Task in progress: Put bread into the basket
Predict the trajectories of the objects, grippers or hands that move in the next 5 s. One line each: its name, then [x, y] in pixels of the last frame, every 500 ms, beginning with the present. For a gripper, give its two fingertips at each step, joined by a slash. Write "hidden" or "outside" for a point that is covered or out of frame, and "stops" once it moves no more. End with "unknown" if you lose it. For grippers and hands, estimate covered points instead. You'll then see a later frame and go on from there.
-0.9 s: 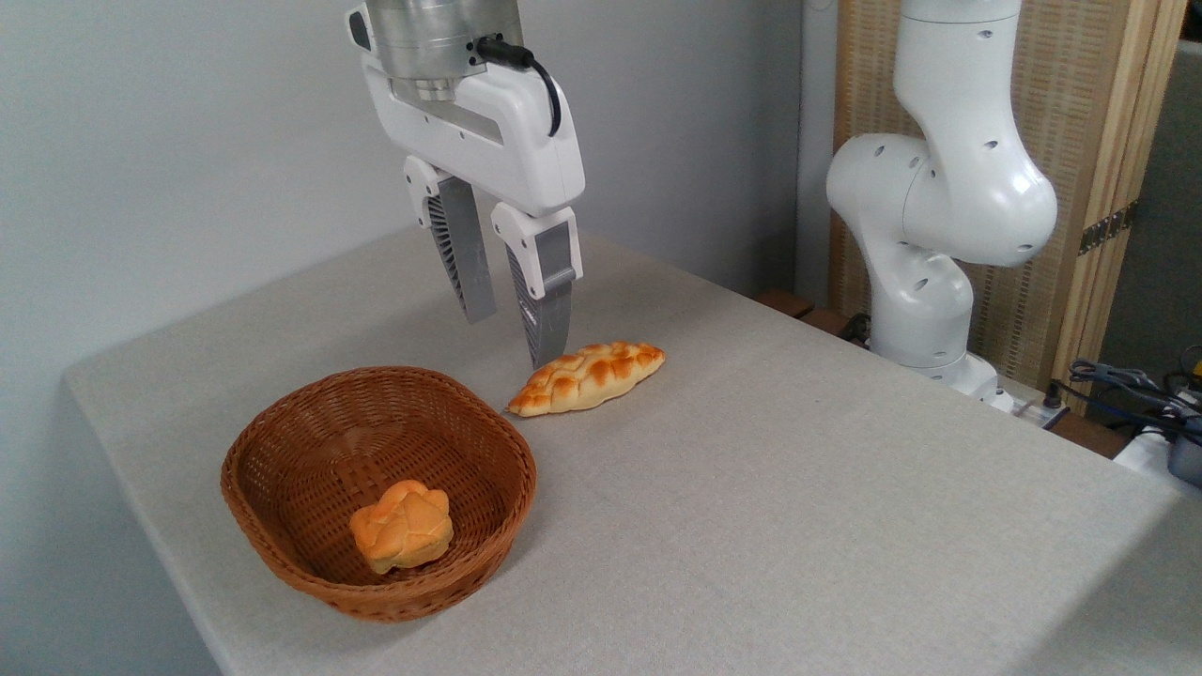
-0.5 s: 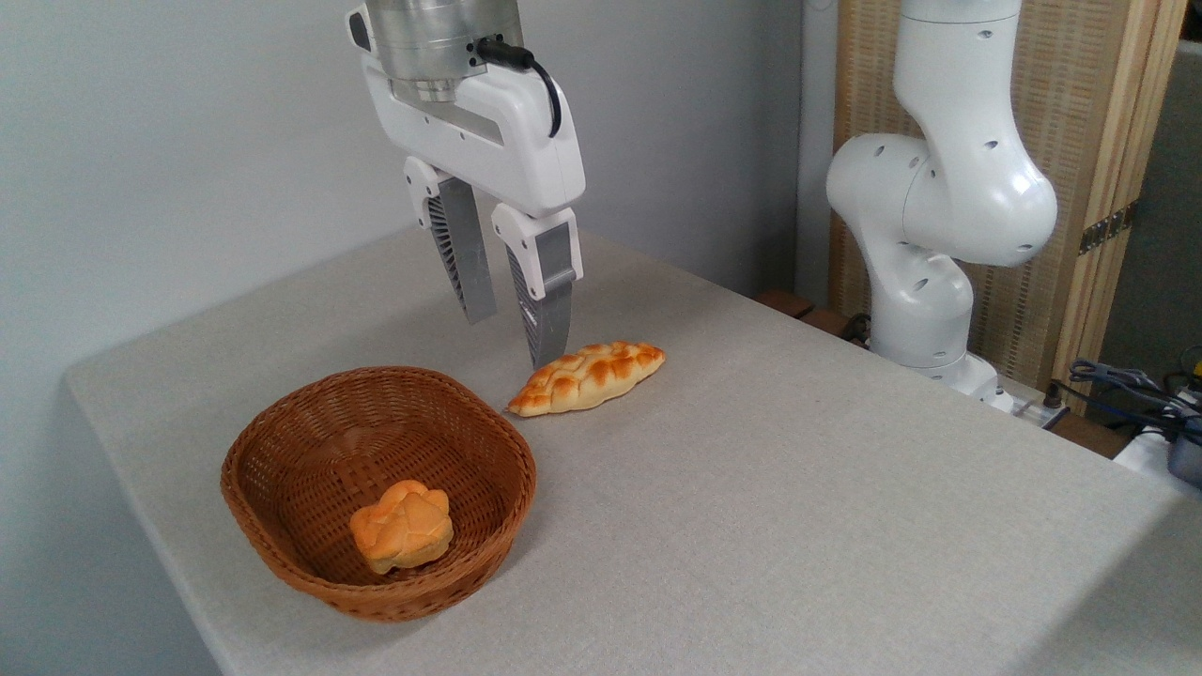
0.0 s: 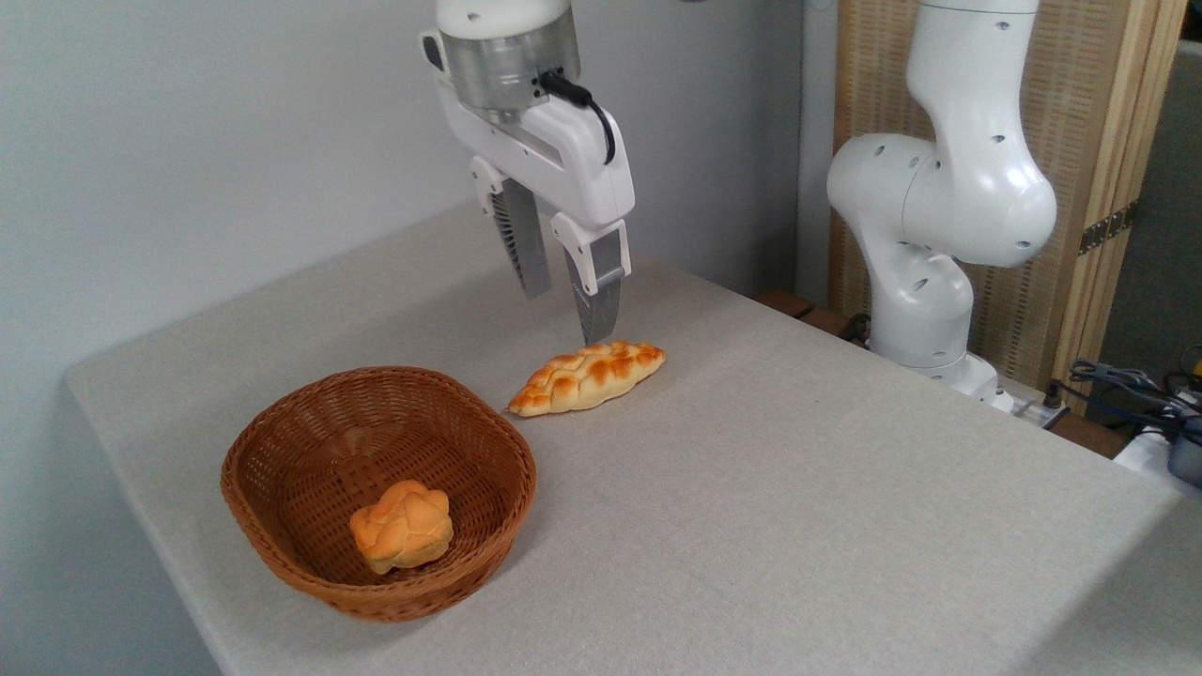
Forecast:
long braided bread loaf: [586, 377] [585, 375] [584, 372] [584, 373] [584, 373] [565, 332] [408, 391] [344, 434] [348, 453] [353, 468] [359, 469]
white gripper with grey fingers: [537, 295]/[597, 344] [562, 327]/[608, 370] [586, 359]/[618, 396] [587, 363]/[611, 392] [589, 363]/[605, 384] [571, 321]/[584, 336] [421, 374]/[441, 391] [353, 417]/[374, 438] [353, 409]/[384, 449] [346, 396]/[391, 460] [408, 329]/[447, 381]

